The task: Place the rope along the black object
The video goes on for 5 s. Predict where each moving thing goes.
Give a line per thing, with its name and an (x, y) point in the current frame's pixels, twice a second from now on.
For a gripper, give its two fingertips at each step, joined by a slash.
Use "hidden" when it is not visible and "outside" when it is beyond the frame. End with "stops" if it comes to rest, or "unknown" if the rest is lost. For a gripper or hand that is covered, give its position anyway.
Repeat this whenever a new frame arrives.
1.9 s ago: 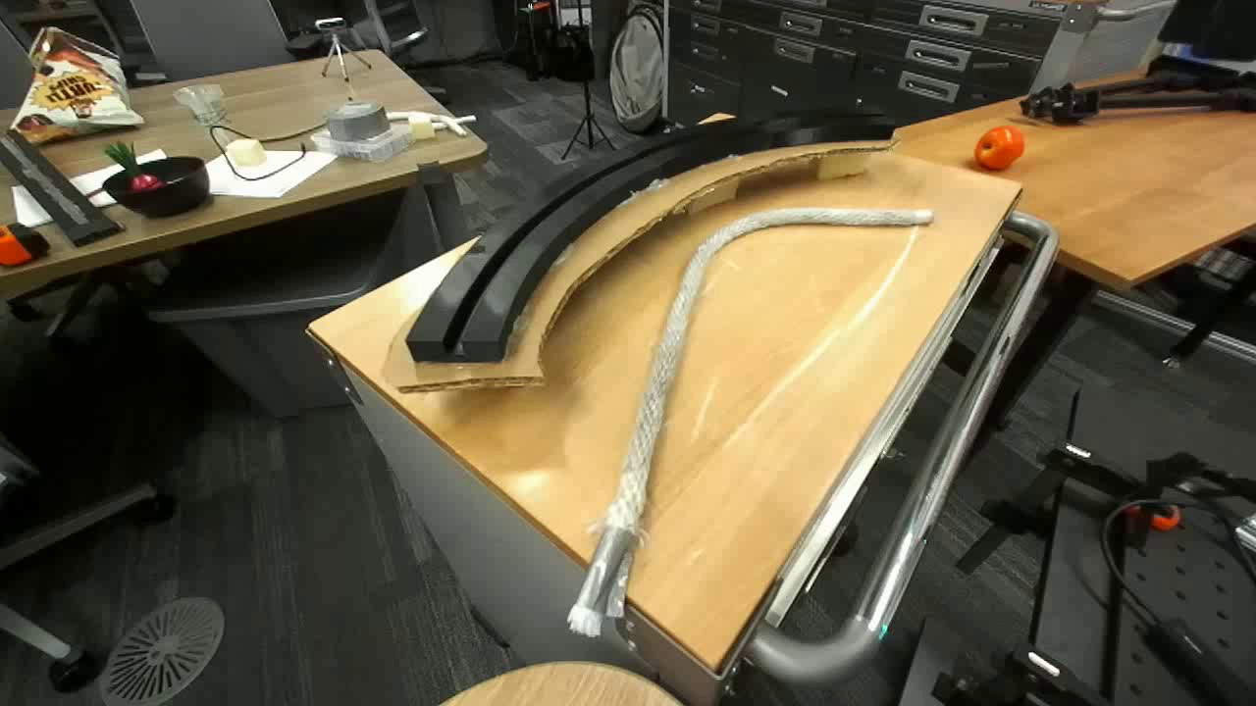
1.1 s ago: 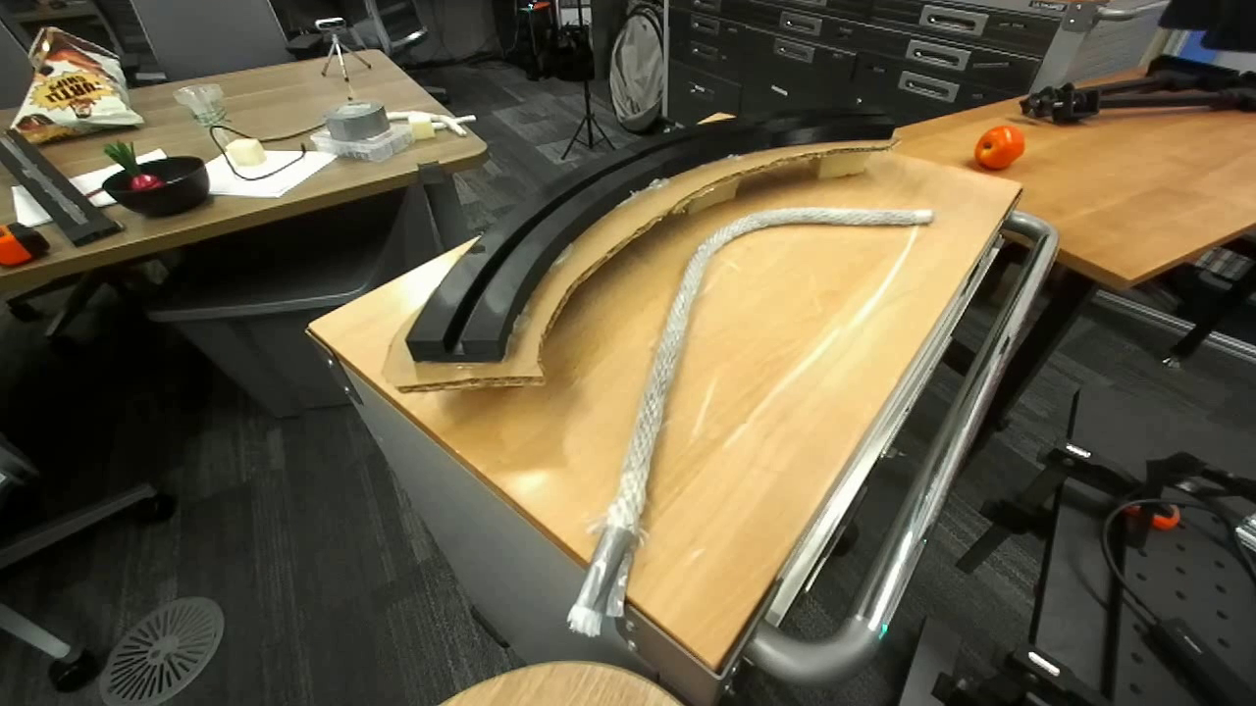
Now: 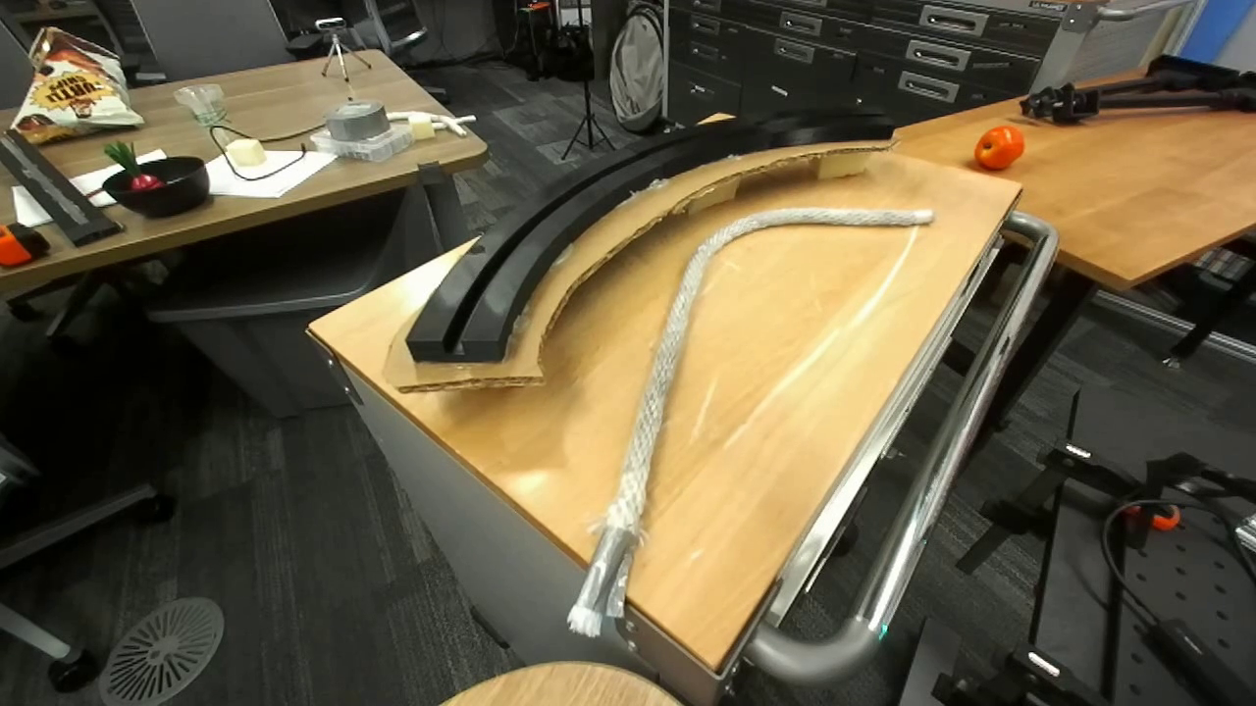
gripper: outside outside outside (859, 48)/(978, 111) (778, 206)/(847, 266) (780, 182)/(863, 241) (740, 175)/(829, 230) (722, 203)/(810, 257) (683, 276)/(765, 320) (672, 299)/(723, 330) (677, 306)/(694, 317)

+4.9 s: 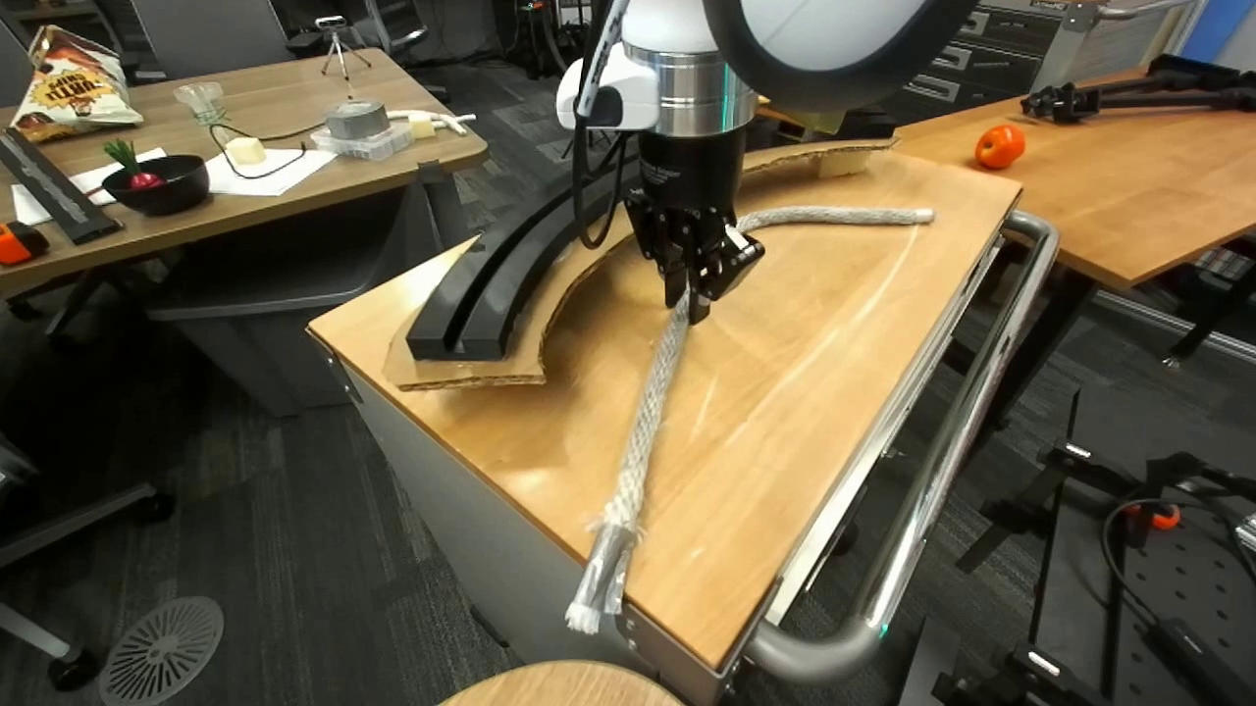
white braided rope: (683, 304) (676, 281) (668, 197) (668, 136) (672, 90) (664, 106) (664, 125) stops
gripper: (675, 305)/(698, 320) (678, 299)/(687, 305) (652, 211)/(662, 219) (661, 83)/(671, 90) (655, 38)/(664, 45) (628, 107)/(636, 112) (632, 139)/(642, 144) (622, 129)/(660, 147) (583, 79)/(644, 99) (580, 21)/(657, 42) (521, 27)/(587, 81)

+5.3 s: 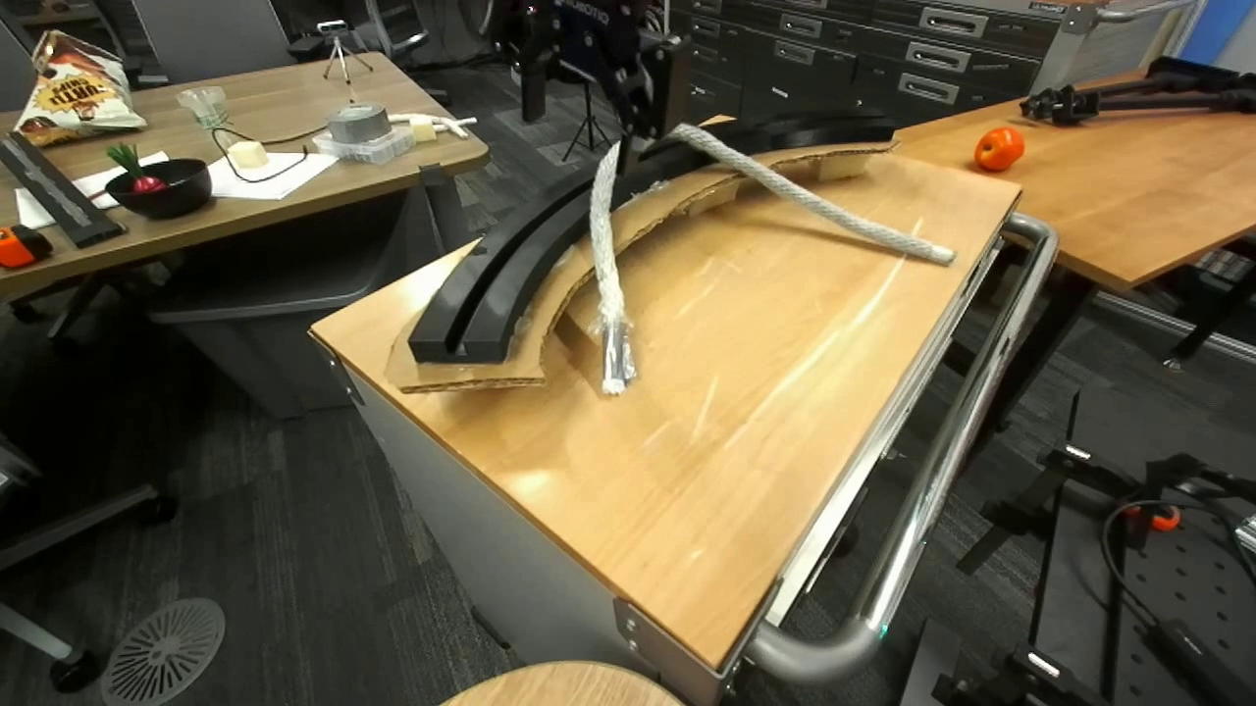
white braided rope: (665, 129) (667, 129) (669, 129) (673, 135) (673, 139) (669, 150) (657, 147) (633, 133) (615, 131) (605, 144) (616, 130)
gripper: (535, 117)/(622, 166) (559, 170)/(652, 207) (597, 210)/(668, 219) (619, 207)/(636, 207) (620, 213)/(631, 213) (616, 213)/(627, 214) (596, 173)/(608, 175) (545, 107)/(557, 111) (507, 100)/(520, 104) (489, 132)/(500, 134) (520, 104)/(531, 105)

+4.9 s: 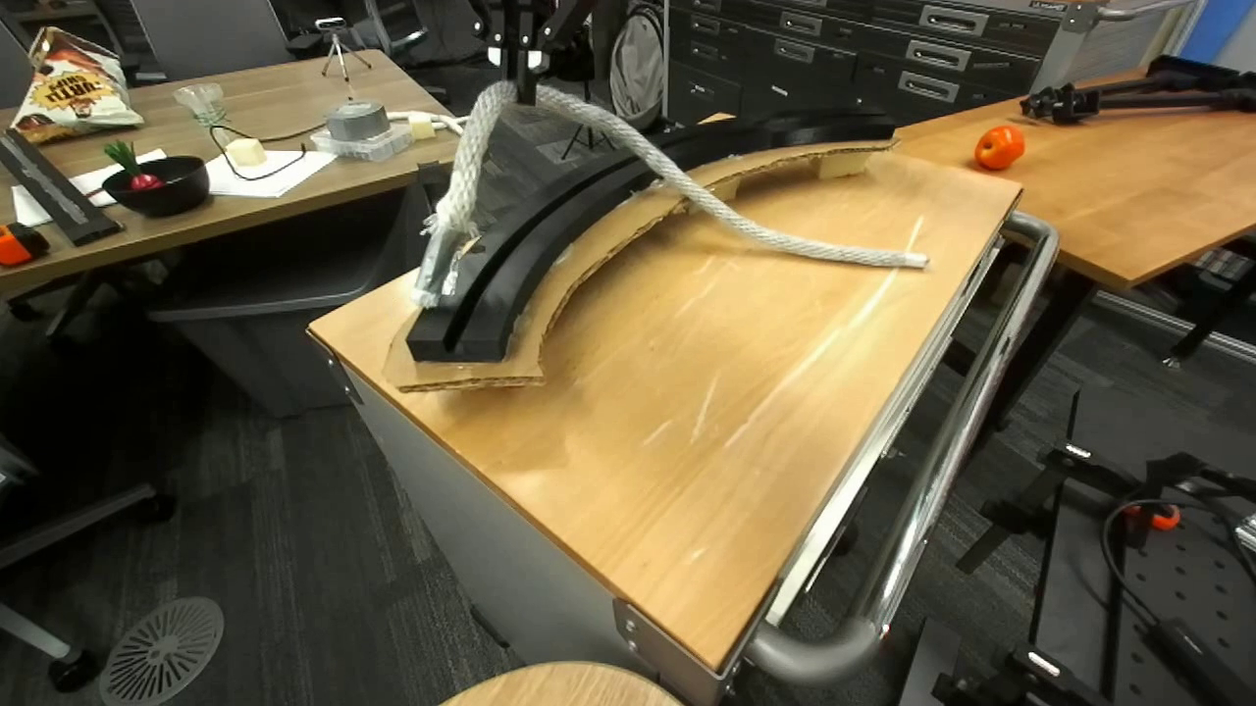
white braided rope: (614, 129) (624, 137) (629, 156) (633, 159) (640, 167) stops
gripper: (516, 108)/(527, 109) (530, 116)/(542, 116) (524, 159)/(535, 159) (533, 157)/(546, 156) (524, 143)/(582, 138) (527, 146)/(574, 144) (480, 194)/(491, 201) (482, 181)/(512, 199) (505, 169)/(569, 169) (522, 186)/(564, 184) (541, 192)/(548, 191)

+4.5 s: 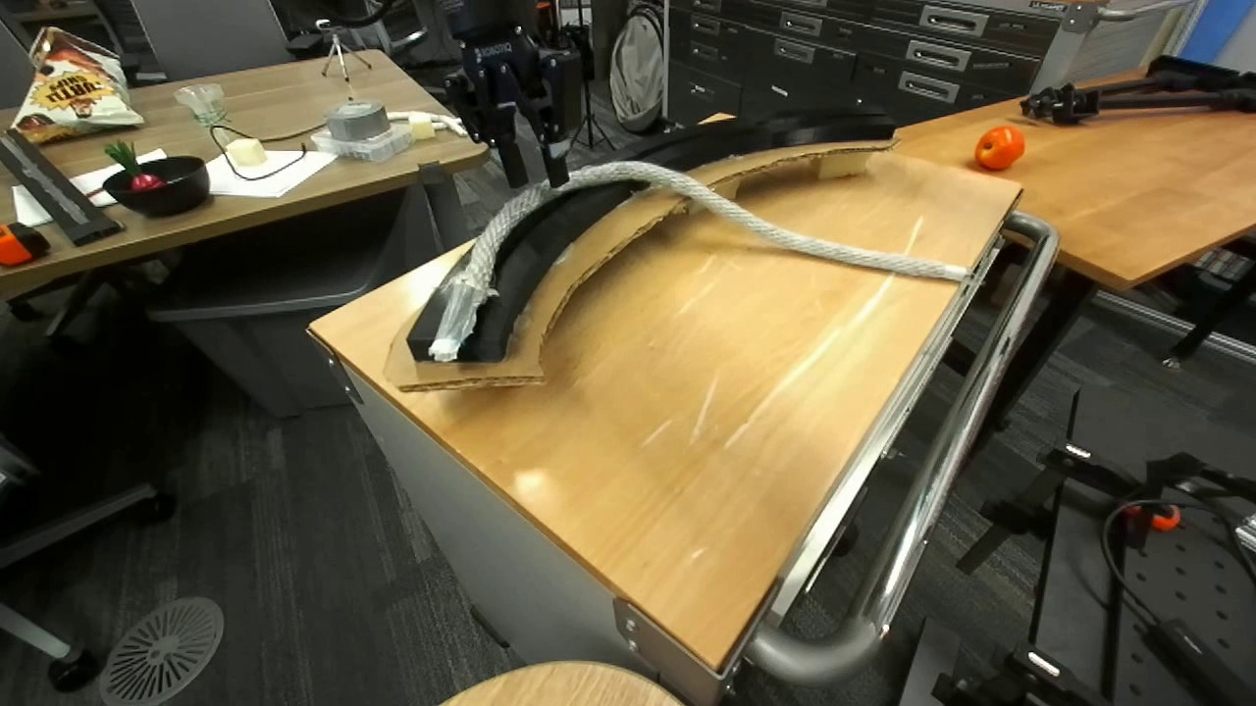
white braided rope: (646, 173) (647, 171) (649, 170) (650, 169) (650, 168) (648, 167) (642, 167) (655, 172) (668, 177) (679, 180) (679, 180)
gripper: (523, 187)/(563, 185) (541, 191)/(548, 191) (544, 189)/(553, 189) (552, 188)/(561, 188) (554, 188)/(562, 188) (554, 190)/(561, 190) (543, 200)/(550, 200) (553, 204)/(560, 206) (567, 192)/(597, 202) (611, 187)/(687, 212) (633, 138)/(696, 187)

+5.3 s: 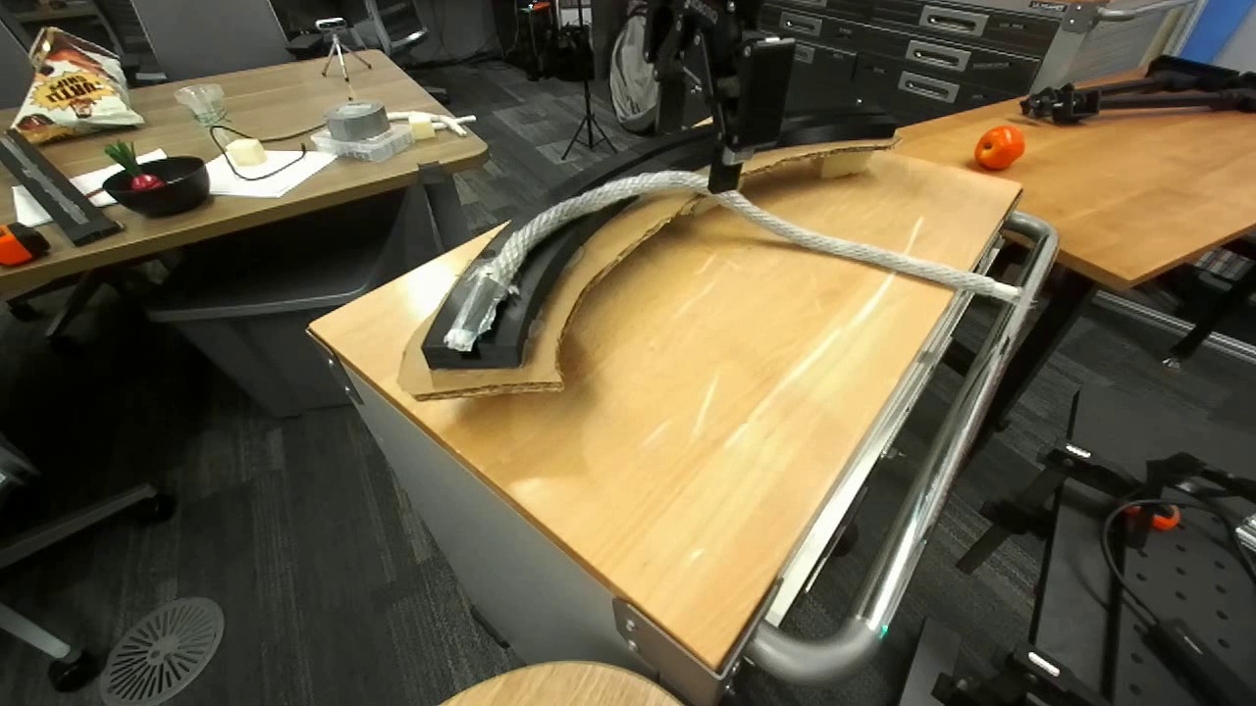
gripper: (669, 134)/(720, 189) (684, 134)/(731, 192) (802, 140)/(819, 219) (923, 189)/(924, 274) (880, 181)/(902, 259) (890, 190)/(910, 261) (938, 188)/(941, 250) (956, 210)/(958, 266) (946, 245)/(951, 290) (943, 273)/(944, 288) (934, 231)/(935, 238)

